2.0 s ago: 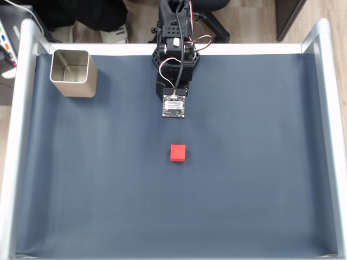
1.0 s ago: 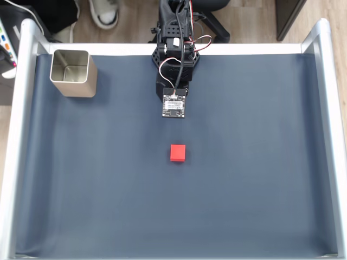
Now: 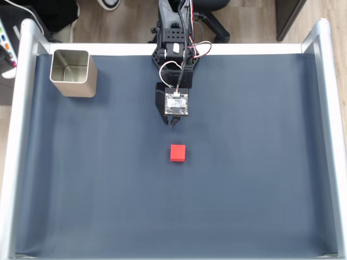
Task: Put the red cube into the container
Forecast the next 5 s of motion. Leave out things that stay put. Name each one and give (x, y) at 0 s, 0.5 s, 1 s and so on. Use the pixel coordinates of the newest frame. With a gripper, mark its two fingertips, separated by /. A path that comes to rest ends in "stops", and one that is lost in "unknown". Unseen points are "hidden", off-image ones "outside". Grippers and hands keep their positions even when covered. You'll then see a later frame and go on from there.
red cube: (178, 153) (178, 153) (178, 153) hidden hidden hidden hidden hidden hidden (96, 78) (72, 59)
gripper: (169, 126)/(169, 126) (173, 134)/(178, 134) (167, 138)/(190, 139) (165, 151)/(189, 152) (168, 156)/(192, 156) (168, 159)/(190, 160) (170, 157)/(186, 157) (170, 157)/(180, 158) (140, 123)/(150, 128) (98, 73)/(104, 81) (74, 57)/(76, 66)

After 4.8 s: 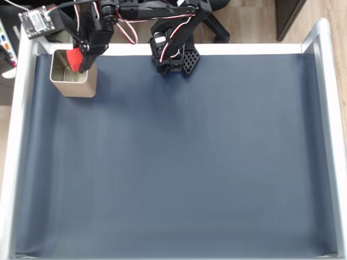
red cube: (76, 59) (67, 60) (69, 70) (77, 80) stops
gripper: (77, 58)/(81, 68) (70, 61)/(72, 71) (65, 62)/(66, 72) (66, 63)/(67, 82) (64, 64)/(64, 73) (64, 111)/(64, 111) (148, 138)/(148, 138) (165, 134)/(165, 134) (168, 128)/(168, 128) (170, 111)/(170, 111) (170, 108)/(170, 108)

